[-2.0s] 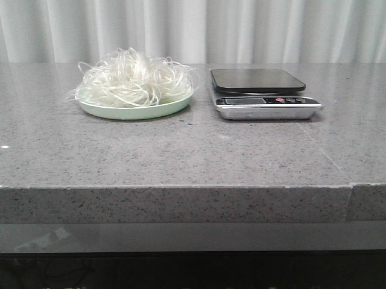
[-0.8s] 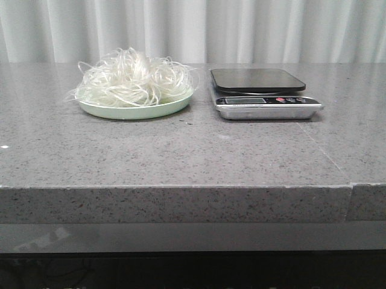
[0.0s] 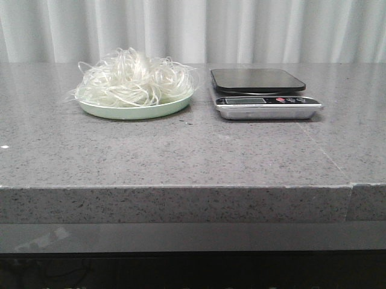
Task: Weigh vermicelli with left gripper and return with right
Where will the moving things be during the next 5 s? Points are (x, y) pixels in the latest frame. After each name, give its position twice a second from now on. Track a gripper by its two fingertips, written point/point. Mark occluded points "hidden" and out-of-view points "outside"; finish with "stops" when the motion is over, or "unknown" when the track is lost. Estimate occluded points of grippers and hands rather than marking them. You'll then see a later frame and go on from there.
white vermicelli bundle: (135, 81) (135, 81) (135, 81) (135, 81) (135, 81) (135, 81) (135, 81) (135, 82) (185, 46) (235, 9) (256, 40)
left gripper: outside outside outside outside outside (86, 24)/(121, 26) (123, 52)/(151, 56) (131, 66)/(151, 72) outside outside (249, 6)/(265, 9)

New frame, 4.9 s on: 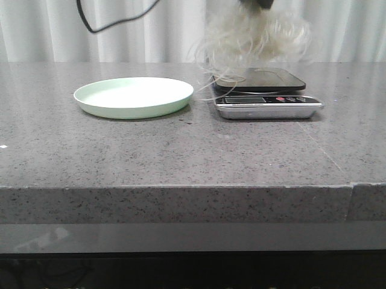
white vermicelli bundle: (256, 37) (256, 51) (256, 57) (256, 57) (256, 57) (256, 57) (256, 57) (256, 57) (256, 59) (243, 16) (173, 29)
right gripper: outside outside outside outside outside outside outside (243, 14)/(279, 19) (245, 44)/(266, 43) outside outside

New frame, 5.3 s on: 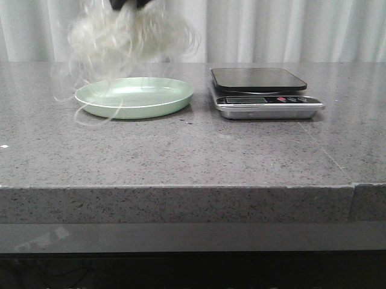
white vermicelli bundle: (130, 37) (134, 81) stops
right gripper: (115, 10)/(138, 8) (113, 37)/(145, 37) outside outside outside outside outside outside outside outside outside

